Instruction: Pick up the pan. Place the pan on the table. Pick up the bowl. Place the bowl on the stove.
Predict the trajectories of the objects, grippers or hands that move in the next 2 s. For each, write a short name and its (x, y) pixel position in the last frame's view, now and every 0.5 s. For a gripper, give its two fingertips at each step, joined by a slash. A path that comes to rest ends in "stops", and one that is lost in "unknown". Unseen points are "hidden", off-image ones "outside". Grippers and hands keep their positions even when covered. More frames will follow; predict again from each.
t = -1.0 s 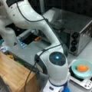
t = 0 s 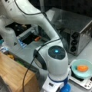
gripper: outside/(63, 87) (55, 90)/(63, 80) (55, 82)/(64, 71) (54, 72)/(63, 62) (50, 58)/(60, 49)

